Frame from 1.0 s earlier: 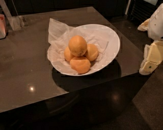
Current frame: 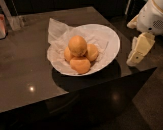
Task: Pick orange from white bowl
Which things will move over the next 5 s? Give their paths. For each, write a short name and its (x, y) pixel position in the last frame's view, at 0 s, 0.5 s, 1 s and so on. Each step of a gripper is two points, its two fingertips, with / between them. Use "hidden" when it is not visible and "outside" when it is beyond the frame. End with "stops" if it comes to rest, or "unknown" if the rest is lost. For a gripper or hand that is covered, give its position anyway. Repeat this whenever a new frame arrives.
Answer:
orange: (78, 46) (78, 46) (78, 46) (78, 46) (78, 46) (78, 46) (78, 46) (78, 46) (78, 46) (80, 46) (88, 49)
robot gripper: (130, 64)/(128, 26) (117, 58)/(116, 25) (109, 61)/(108, 29) (95, 60)/(94, 30) (86, 59)/(85, 30) (81, 58)/(81, 31) (78, 59)/(78, 33) (76, 58)/(77, 37) (76, 56)/(76, 40) (78, 57)/(78, 41) (84, 61)/(85, 43)

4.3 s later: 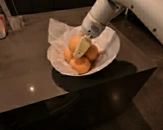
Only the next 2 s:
orange: (78, 46) (85, 48) (93, 50) (107, 53) (132, 58)
robot gripper: (76, 56)/(76, 40) (82, 60)/(83, 42) (88, 63)/(89, 44) (100, 67)/(101, 46) (122, 73)/(125, 49)

